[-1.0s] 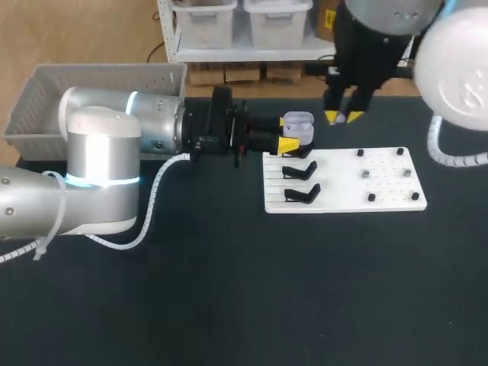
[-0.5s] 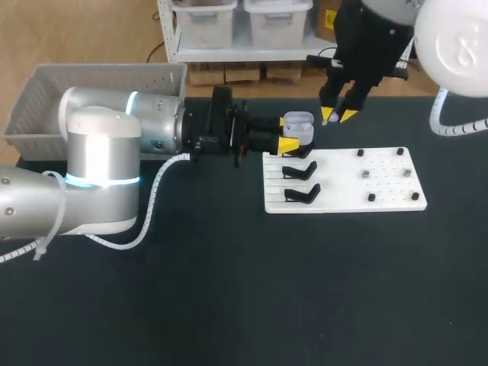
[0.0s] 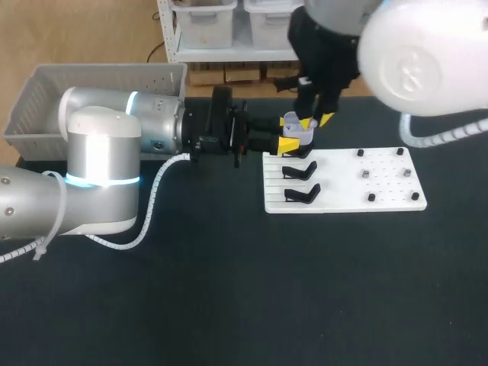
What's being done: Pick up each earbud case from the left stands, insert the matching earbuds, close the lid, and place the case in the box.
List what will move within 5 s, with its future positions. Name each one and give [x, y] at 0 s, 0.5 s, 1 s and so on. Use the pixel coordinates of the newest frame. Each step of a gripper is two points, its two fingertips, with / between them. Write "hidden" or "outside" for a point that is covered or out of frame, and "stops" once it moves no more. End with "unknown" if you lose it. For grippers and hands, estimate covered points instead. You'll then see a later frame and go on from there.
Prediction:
purple earbud case: [298, 130] [298, 130] [298, 130] [298, 130] [298, 130] [298, 130] [298, 130] [298, 130] [298, 130] [298, 130] [284, 122]
purple earbud: [312, 124] [297, 119] [297, 119] [296, 119] [295, 119] [294, 121] [294, 123] [293, 124] [293, 125] [293, 126] hidden
robot's right gripper: [308, 126]/[317, 124] [293, 119]/[302, 116] [292, 120]/[301, 117] [292, 120]/[300, 117] [290, 119]/[299, 116] [290, 121]/[299, 118] [290, 124]/[298, 121] [278, 118]/[308, 112] [293, 89]/[344, 88] [305, 106]/[354, 107] [301, 119]/[351, 119]

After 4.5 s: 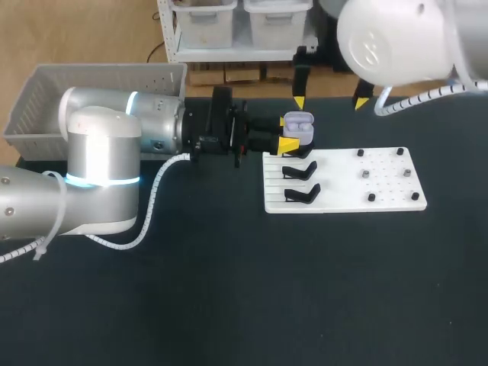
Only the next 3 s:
purple earbud case: [298, 130] [284, 122] [271, 115] [257, 108] [205, 103] [153, 98] [121, 95]
robot's left gripper: [299, 131]/[298, 141] [299, 132]/[298, 142] [298, 131]/[298, 141] [254, 108]/[256, 116] [167, 67]/[172, 75] [110, 67]/[117, 74] [103, 65]/[124, 85]
robot's right gripper: [305, 106]/[354, 107] [301, 119]/[351, 119] [302, 90]/[355, 88] [319, 113]/[371, 115] [325, 117]/[377, 120] stops

